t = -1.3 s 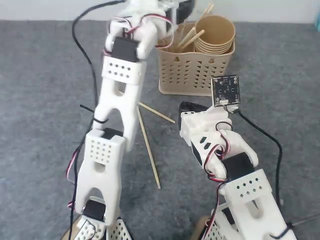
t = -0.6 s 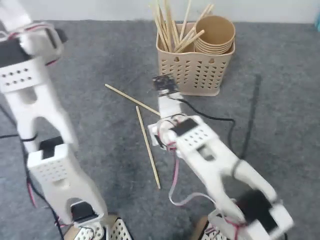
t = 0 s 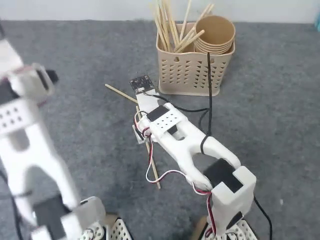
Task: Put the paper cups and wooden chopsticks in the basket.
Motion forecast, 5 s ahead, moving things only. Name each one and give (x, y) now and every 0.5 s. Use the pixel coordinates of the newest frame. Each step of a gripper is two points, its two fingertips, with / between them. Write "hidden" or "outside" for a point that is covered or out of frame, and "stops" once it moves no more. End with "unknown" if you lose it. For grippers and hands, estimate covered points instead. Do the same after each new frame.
wooden chopstick: (148, 147) (149, 120) (150, 93) (158, 51) (201, 17) (199, 31) (197, 36) (195, 40) (194, 43) stops
wooden chopstick: (140, 104) (140, 104) (140, 104) (140, 104) (140, 104) (140, 104) (140, 104) (140, 104) (136, 95) (128, 74) (125, 3)
left gripper: (31, 83)/(55, 74) (45, 101)/(66, 91) (58, 119)/(78, 108) (69, 133)/(86, 121) (69, 133)/(86, 121) (79, 129)/(98, 119) (92, 114)/(106, 108) (105, 99)/(114, 96) (112, 79)/(118, 78) (110, 52)/(116, 50) (113, 0)/(119, 0)
right gripper: (142, 137)/(153, 134) (144, 113)/(152, 110) (145, 89)/(152, 86) (153, 46)/(159, 43) (191, 0)/(198, 0) (187, 0)/(214, 0) (198, 31)/(216, 30) (209, 62)/(219, 61) (207, 92)/(211, 90) (185, 121)/(189, 119) (178, 127)/(182, 125)

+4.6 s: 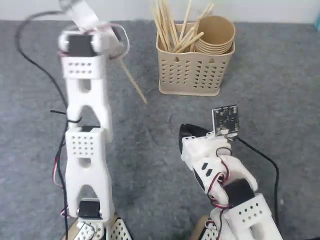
wooden chopstick: (126, 70) (133, 5) (167, 13) hidden (169, 31) stops
left gripper: (110, 46)/(115, 44) (123, 0)/(129, 0) (165, 3)/(172, 3) (170, 14)/(182, 15) (162, 13)/(198, 17) (92, 3)/(150, 4) (80, 63)/(133, 58) (86, 143)/(129, 130) (89, 137)/(96, 134) (90, 144)/(97, 141) (95, 154)/(102, 152)
right gripper: (181, 127)/(185, 125) (178, 127)/(182, 125) (178, 127)/(182, 125) (178, 127)/(182, 125) (178, 127)/(182, 125) (184, 135)/(188, 133) (208, 152)/(212, 150) (235, 170)/(241, 170) (236, 176)/(241, 176) (232, 177)/(237, 177) (231, 177)/(237, 177)

